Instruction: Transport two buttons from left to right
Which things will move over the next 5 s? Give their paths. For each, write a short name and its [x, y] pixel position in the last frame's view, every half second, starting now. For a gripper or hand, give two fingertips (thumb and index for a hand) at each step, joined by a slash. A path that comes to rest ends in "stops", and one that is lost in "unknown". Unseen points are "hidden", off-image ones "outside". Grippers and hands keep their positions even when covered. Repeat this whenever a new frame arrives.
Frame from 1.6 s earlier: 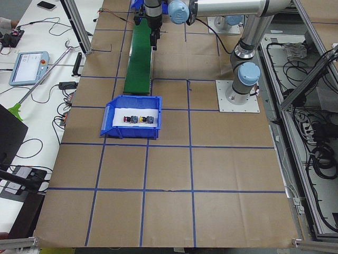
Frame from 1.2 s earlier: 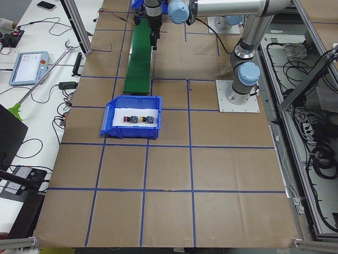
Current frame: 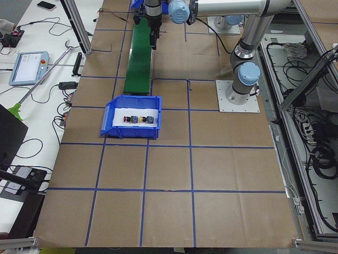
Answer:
yellow push button: [146, 120] [146, 120] [146, 120] [146, 120] [146, 120] [146, 120] [146, 120] [146, 120] [146, 119] [144, 117] [144, 108]
person's hand: outside outside outside outside outside outside outside outside outside [14, 15]/[16, 11] [5, 12]/[7, 9]
robot's left gripper: [154, 50]/[157, 39] [151, 59]/[152, 47] [150, 80]/[151, 67] [147, 101]/[149, 87] [141, 113]/[144, 99] [144, 119]/[146, 107] [146, 124]/[148, 111] [147, 124]/[148, 114] [146, 123]/[147, 117] [144, 120]/[145, 114] [145, 107]/[145, 100]

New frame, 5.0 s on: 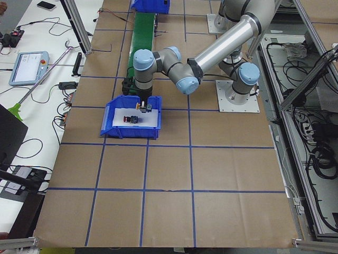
yellow push button: [144, 107] [142, 97] [141, 88] [140, 82] [139, 76] [139, 71] [139, 69] [140, 67] [140, 65] [141, 62] [141, 59]
robot's left gripper: [145, 106]/[145, 99] [143, 97]/[143, 91] [139, 78]/[139, 73] [140, 69]/[140, 64] [140, 73]/[140, 69] [140, 76]/[140, 71] [138, 74]/[137, 64] [136, 64]/[136, 53] [131, 69]/[132, 58] [131, 91]/[133, 78] [132, 112]/[134, 98]

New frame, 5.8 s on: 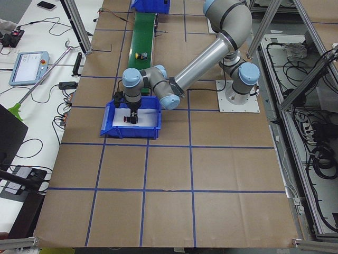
yellow push button: [141, 56] [141, 53] [142, 51] [142, 49] [142, 47] hidden hidden hidden hidden hidden hidden
red push button: [130, 120] [130, 120] [130, 117] [128, 112] [127, 108] [126, 95] [128, 84] [130, 79] [133, 75] [136, 76] [137, 76]
robot's left gripper: [135, 123]/[136, 110] [135, 126]/[136, 113] [134, 124]/[135, 116] [131, 121]/[132, 116] [131, 109]/[132, 103] [131, 97]/[132, 91] [131, 78]/[132, 73] [134, 68]/[135, 64] [137, 75]/[138, 70] [140, 80]/[140, 75] [138, 80]/[139, 71]
robot's right gripper: [165, 5]/outside [165, 5]/outside [165, 5]/outside [165, 5]/outside [165, 5]/outside [165, 5]/outside [165, 5]/outside [165, 5]/outside [165, 5]/outside [161, 8]/[162, 2] [154, 11]/[156, 5]

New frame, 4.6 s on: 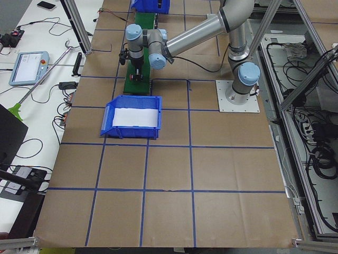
red push button: [136, 77] [137, 76] [137, 74] [138, 72] [138, 69] [138, 66] [139, 64] [139, 62] [139, 60] [139, 58] [140, 56]
robot's left gripper: [140, 80]/[140, 75] [138, 79]/[138, 69] [141, 69]/[142, 59] [152, 58]/[152, 47] [156, 51]/[156, 40] stops
robot's right gripper: [160, 9]/[161, 3] [153, 11]/[154, 5] [145, 16]/[146, 10] [144, 23]/[145, 17] [145, 29]/[147, 22] [146, 30]/[147, 25] [143, 18]/[143, 15] outside outside outside outside

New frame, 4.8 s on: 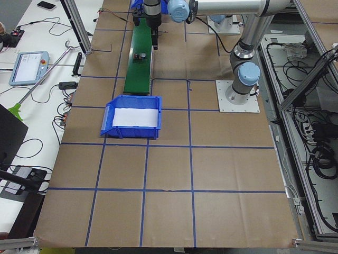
red push button: [139, 57] [140, 54] [140, 52] [140, 50] [140, 48] [141, 46] [141, 44] [141, 42] [141, 40] [142, 38] [142, 36]
robot's right gripper: outside [157, 2]/outside [158, 4]/[158, 1] [158, 2]/outside outside outside outside [148, 0]/outside [148, 6]/outside [147, 9]/[148, 2] [145, 16]/[147, 9]

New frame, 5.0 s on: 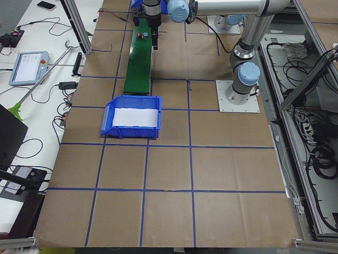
red push button: [142, 35] [142, 34] [142, 32] [142, 30] [142, 29] [143, 28] hidden hidden hidden hidden hidden
robot's right gripper: [145, 16]/[147, 9] [144, 22]/[146, 15] [142, 29]/[144, 22] [145, 33]/[147, 26] [146, 34]/[147, 28] [145, 29]/[145, 26] [145, 10]/[146, 7] outside outside outside [148, 0]/outside

